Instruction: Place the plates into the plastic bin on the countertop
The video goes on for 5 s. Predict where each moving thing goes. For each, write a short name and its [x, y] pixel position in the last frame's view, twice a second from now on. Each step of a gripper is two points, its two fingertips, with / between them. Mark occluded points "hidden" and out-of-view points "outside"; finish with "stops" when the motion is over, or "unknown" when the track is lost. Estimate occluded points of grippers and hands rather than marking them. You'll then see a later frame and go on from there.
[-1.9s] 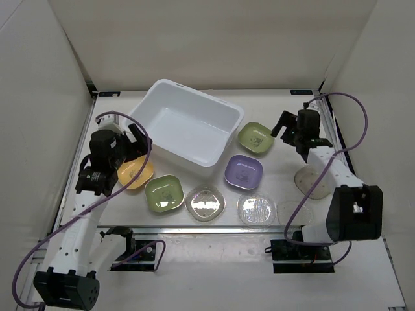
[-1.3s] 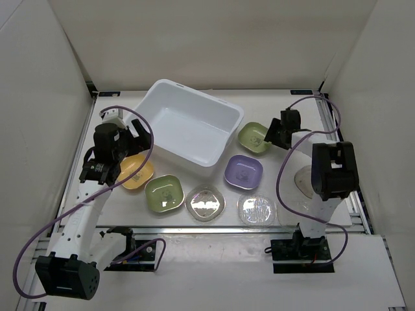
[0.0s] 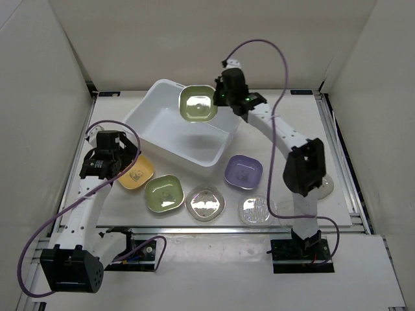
green square plate: [198, 103] [186, 129] [186, 133] stops
yellow square plate: [135, 172] [135, 172] [135, 172] [135, 168] [138, 145] [140, 121] [145, 100] [181, 114] [185, 126] [186, 131] [186, 132]
robot's left gripper: [119, 167]/[136, 152] [120, 176]/[135, 160] [118, 183]/[131, 165] [120, 192]/[129, 175] [124, 182]/[124, 182] [98, 160]/[98, 160] [133, 110]/[134, 110] [170, 119]/[170, 119] [169, 127]/[171, 127] [166, 130]/[179, 130] [160, 111]/[180, 111]
robot's right gripper: [215, 97]/[215, 97] [201, 124]/[201, 124] [193, 124]/[208, 122] [236, 77]/[257, 79] [247, 104]/[268, 108] [255, 106]/[277, 112] [275, 114]/[296, 121] [282, 124]/[301, 132] [281, 127]/[300, 135] [280, 129]/[298, 136] [257, 162]/[274, 166]

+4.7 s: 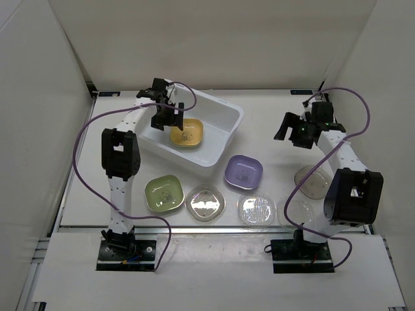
purple square plate: [244, 172] [244, 172] [251, 164] [270, 141] [249, 111] [201, 121] [184, 124] [185, 131] stops
green square plate: [164, 194] [164, 194] [164, 194] [164, 194] [164, 194] [164, 194] [164, 194] [164, 194] [164, 194] [164, 192] [162, 176]
robot's left gripper: [165, 130]/[182, 130] [153, 99]/[174, 100] [139, 137]/[161, 134] [132, 147]/[153, 141] [118, 158]/[138, 149] [120, 168]/[140, 159] [121, 171]/[141, 163] [122, 174]/[142, 165] [133, 195]/[152, 185] [145, 203]/[157, 196] [143, 191]/[143, 191]
robot's right gripper: [274, 138]/[292, 144] [254, 168]/[269, 172] [257, 170]/[260, 171] [287, 147]/[287, 147] [242, 81]/[242, 81] [199, 117]/[199, 117] [195, 115]/[195, 115] [188, 121]/[201, 115] [196, 105]/[214, 96] [228, 113]/[249, 107] [239, 115]/[261, 111]

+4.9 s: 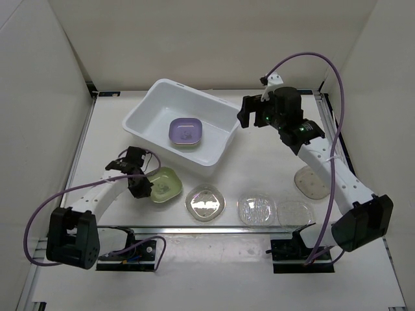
green square plate: [163, 185] [157, 143] [175, 118] [182, 123] [185, 129] stops
smoky transparent plate: [314, 182] [314, 182] [314, 182] [314, 182] [314, 182] [314, 182] [314, 182] [310, 169] [263, 113] [199, 112] [185, 125]
robot's left gripper: [148, 195]/[148, 195] [123, 152]/[123, 152] [159, 119]/[159, 119] [168, 122]/[168, 122] [164, 126]/[175, 126] [160, 119]/[178, 119] [140, 101]/[162, 100] [138, 127]/[160, 125] [139, 136]/[160, 134] [137, 152]/[158, 150] [138, 159]/[159, 157]
robot's right gripper: [238, 115]/[260, 110] [245, 115]/[268, 112] [262, 117]/[285, 116] [281, 122]/[303, 126] [293, 132]/[315, 139] [329, 163]/[345, 181] [316, 186]/[327, 204] [320, 183]/[320, 183] [290, 115]/[290, 115] [207, 110]/[207, 110] [197, 122]/[201, 122]

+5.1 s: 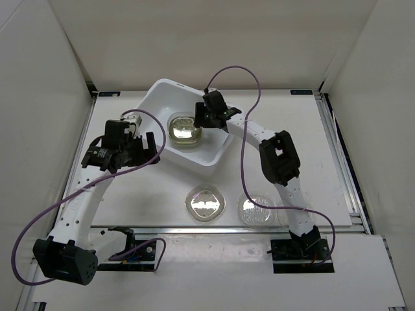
smoky transparent plate: [205, 203] [205, 203] [205, 203] [206, 204] [207, 206] [202, 180] [182, 121] [175, 119] [177, 120] [184, 128] [184, 128]
robot's left gripper: [138, 160]/[159, 158] [147, 176]/[167, 173] [173, 198]/[189, 198] [181, 200]/[191, 199] [191, 200]/[191, 200] [200, 169]/[200, 169] [159, 123]/[159, 123] [158, 121]/[158, 121] [160, 123]/[164, 120] [165, 123]/[178, 118] [166, 116]/[186, 115]
robot's right gripper: [195, 124]/[205, 125] [198, 111]/[217, 111] [231, 123]/[251, 124] [246, 124]/[268, 127] [252, 126]/[275, 129] [260, 125]/[283, 128] [273, 120]/[296, 127] [275, 115]/[297, 123] [278, 116]/[300, 125] [275, 130]/[298, 137] [258, 185]/[279, 187]

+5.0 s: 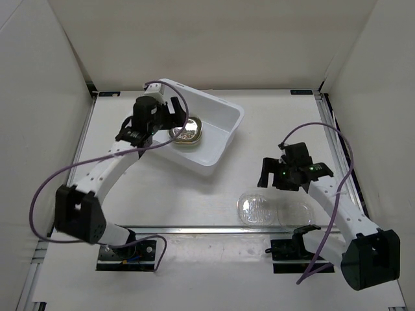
clear plastic plate: [256, 209] [256, 209] [256, 209] [256, 209] [254, 208] [246, 191] [230, 152] [187, 124] [183, 124] stops
robot's left gripper: [166, 116]/[186, 115] [157, 139]/[178, 139] [152, 144]/[174, 145] [152, 141]/[173, 143] [150, 139]/[171, 142] [144, 136]/[167, 137] [130, 127]/[153, 126] [124, 132]/[147, 129] [125, 134]/[148, 131] [128, 133]/[151, 131] [155, 126]/[176, 129]
robot's right gripper: [258, 185]/[279, 187] [254, 184]/[273, 186] [254, 186]/[272, 188] [256, 192]/[274, 191] [257, 199]/[269, 196] [262, 196]/[262, 196] [257, 128]/[257, 128] [200, 110]/[200, 110] [194, 114]/[194, 114] [195, 121]/[200, 117] [196, 114]/[211, 104]

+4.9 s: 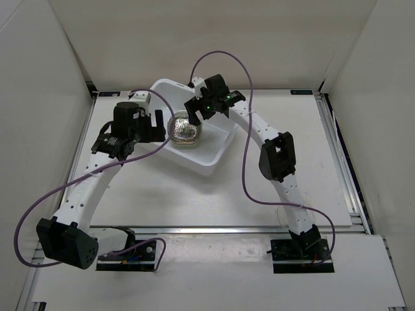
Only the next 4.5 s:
clear plastic plate: [295, 213] [295, 213] [295, 213] [295, 213] [294, 215] [264, 172] [211, 103] [180, 122] [183, 125] [185, 126]
robot's left gripper: [143, 130]/[165, 131] [203, 133]/[221, 143] [266, 179]/[276, 194] [281, 193]/[289, 205] [287, 206]/[287, 206] [261, 158]/[261, 158] [189, 97]/[189, 97] [162, 122]/[162, 122] [167, 126]/[168, 125] [156, 121]/[174, 118]
robot's right gripper: [191, 122]/[204, 112] [273, 89]/[294, 92] [350, 115]/[370, 136] [336, 118]/[356, 137] [334, 120]/[354, 138] [332, 117]/[352, 135] [306, 115]/[326, 127] [287, 118]/[307, 127] stops

